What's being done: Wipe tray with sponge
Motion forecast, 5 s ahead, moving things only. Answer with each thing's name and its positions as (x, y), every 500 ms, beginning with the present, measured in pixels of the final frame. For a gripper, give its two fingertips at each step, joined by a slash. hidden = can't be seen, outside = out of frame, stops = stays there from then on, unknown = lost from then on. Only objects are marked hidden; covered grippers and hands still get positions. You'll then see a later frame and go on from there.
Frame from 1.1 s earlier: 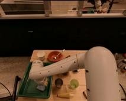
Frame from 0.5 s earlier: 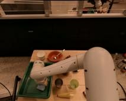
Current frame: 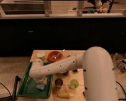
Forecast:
blue sponge: (41, 86) (39, 82) (38, 83) (36, 86) (36, 88) (39, 84) (38, 82) (36, 86) (36, 88) (41, 85) (40, 81)
robot's right gripper: (41, 83)/(39, 83) (41, 79)/(39, 79) (36, 79)/(34, 78) (33, 83)/(31, 83) (36, 86)/(34, 87) (40, 81)/(38, 81) (38, 77)/(36, 77) (33, 81)/(31, 81) (35, 87)/(33, 87) (41, 83)/(39, 83) (41, 77)/(40, 77)

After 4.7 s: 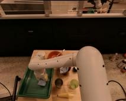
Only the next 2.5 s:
blue sponge: (42, 82) (38, 79) (37, 83) (38, 84) (39, 83) (41, 82)
robot's right gripper: (42, 80)/(41, 80) (39, 77)/(37, 77) (36, 81)/(34, 81) (39, 84)/(37, 84) (43, 82)/(41, 82) (40, 80)/(38, 80)

